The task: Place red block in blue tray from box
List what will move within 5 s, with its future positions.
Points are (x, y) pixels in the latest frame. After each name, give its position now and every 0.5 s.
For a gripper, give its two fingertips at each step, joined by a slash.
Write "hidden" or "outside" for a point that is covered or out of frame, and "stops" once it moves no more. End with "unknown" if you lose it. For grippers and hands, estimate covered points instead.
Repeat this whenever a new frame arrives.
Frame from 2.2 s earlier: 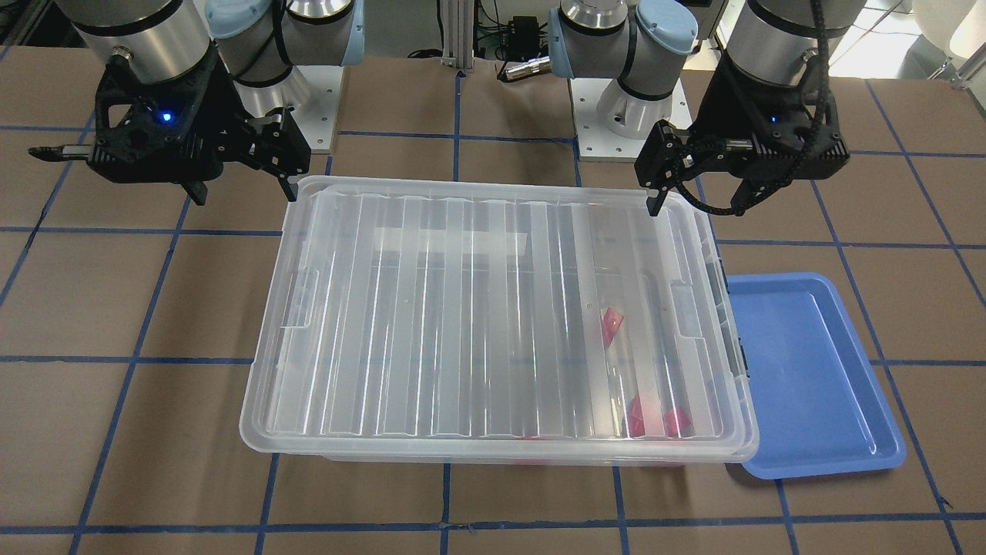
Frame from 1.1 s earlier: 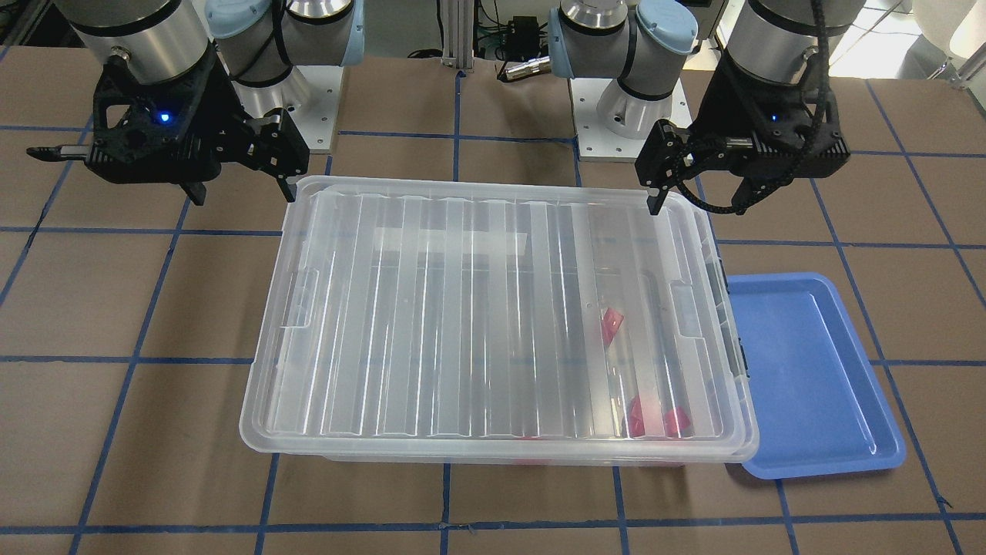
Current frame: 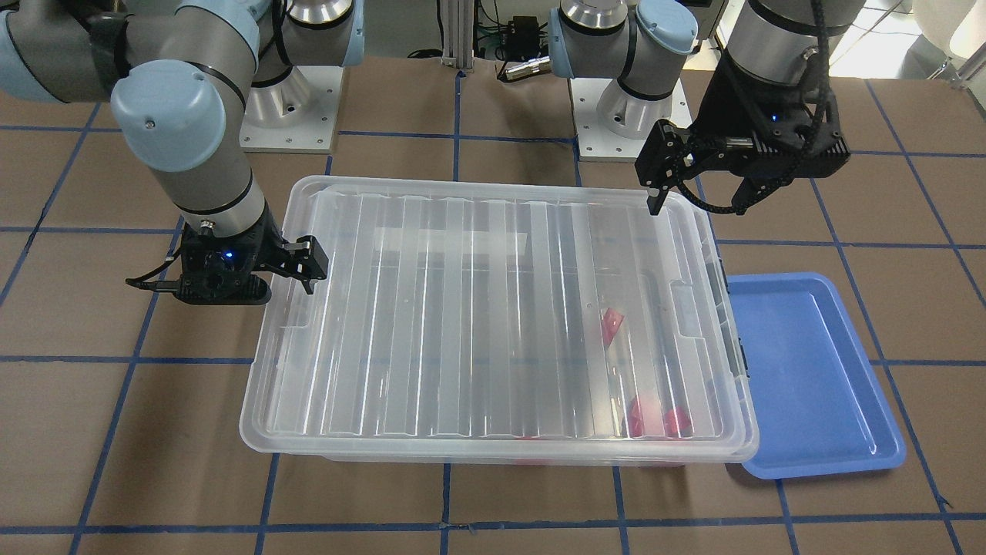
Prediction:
clear plastic lid: (498, 313) (451, 313) (403, 313) (375, 312) (365, 311) (355, 310) stops
robot's left gripper: (731, 211)/(656, 211) (732, 211)/(656, 210) (732, 210)/(657, 210) (734, 210)/(658, 210) (734, 210)/(658, 211) (735, 211)/(659, 211) (740, 205)/(664, 206) (723, 237)/(654, 244) (672, 289)/(613, 293) (651, 303)/(597, 309) (646, 306)/(595, 314)
robot's right gripper: (309, 291)/(241, 292) (274, 299)/(207, 296) (203, 303)/(135, 298) (169, 302)/(100, 295) (151, 299)/(82, 290) (145, 297)/(75, 288) (167, 273)/(87, 268) (260, 209)/(172, 209) (295, 197)/(209, 196) stops

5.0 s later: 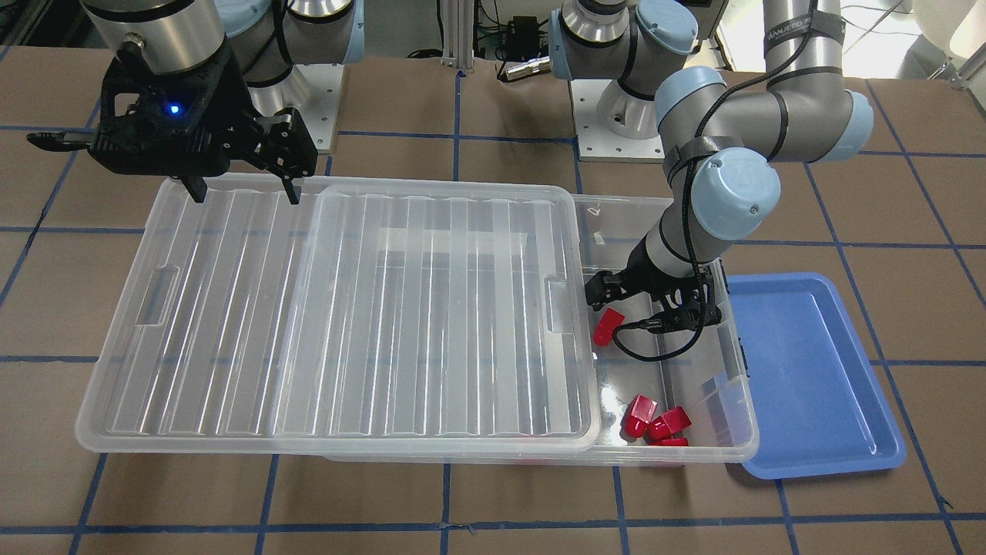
red block: (609, 325) (609, 325) (609, 325) (609, 325) (608, 326) (608, 327) (642, 315) (677, 304) (711, 293) (771, 323) (828, 352)
robot's left gripper: (647, 306)/(595, 314) (648, 309)/(598, 314) (642, 316)/(592, 318) (636, 328)/(585, 321) (634, 333)/(584, 321) (624, 334)/(590, 326) (621, 340)/(602, 335) (645, 328)/(625, 325) (712, 289)/(688, 288) (828, 285)/(805, 286) (822, 345)/(803, 346)
robot's right gripper: (295, 202)/(209, 200) (295, 202)/(209, 201) (296, 202)/(210, 201) (299, 200)/(213, 199) (296, 197)/(210, 196) (296, 195)/(210, 195) (298, 195)/(211, 195) (276, 200)/(189, 199) (161, 217)/(73, 213) (67, 256)/outside (98, 276)/(19, 279)

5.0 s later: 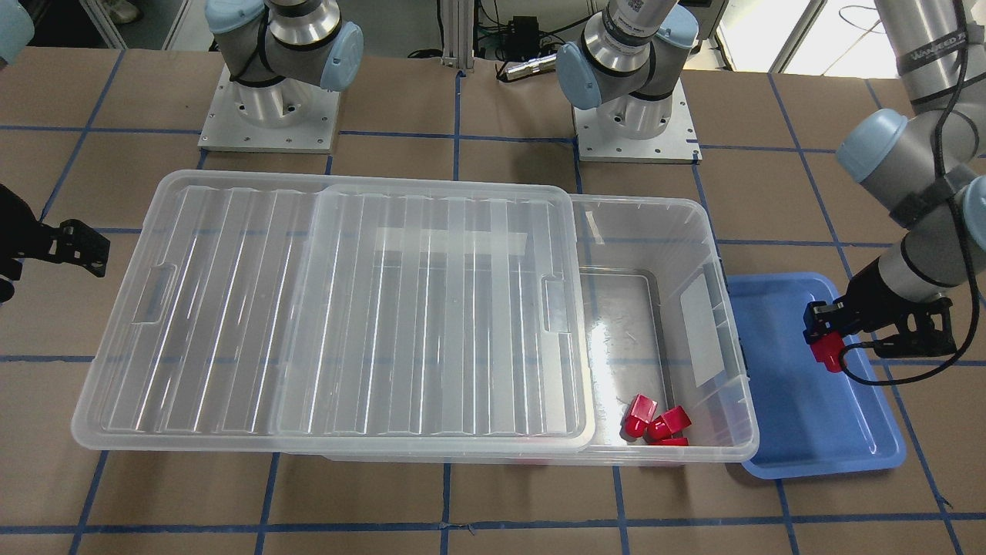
clear plastic lid: (348, 310) (348, 310) (377, 311) (413, 312) (448, 313) (476, 313) (491, 313) stops
red block: (829, 351) (815, 360) (807, 362) stops
robot's left gripper: (823, 344)/(804, 345) (810, 358)/(792, 359) (854, 336)/(804, 337) (878, 257)/(811, 253) (771, 215)/(695, 205) (725, 210)/(652, 204) stops
robot's right gripper: (97, 276)/(17, 278) (118, 279)/(43, 283) (133, 282)/(60, 286) (188, 286)/(117, 296) (243, 287)/(173, 296) (257, 289)/(187, 299) (234, 283)/(156, 292) (273, 230)/(184, 237) (289, 223)/(199, 231) stops

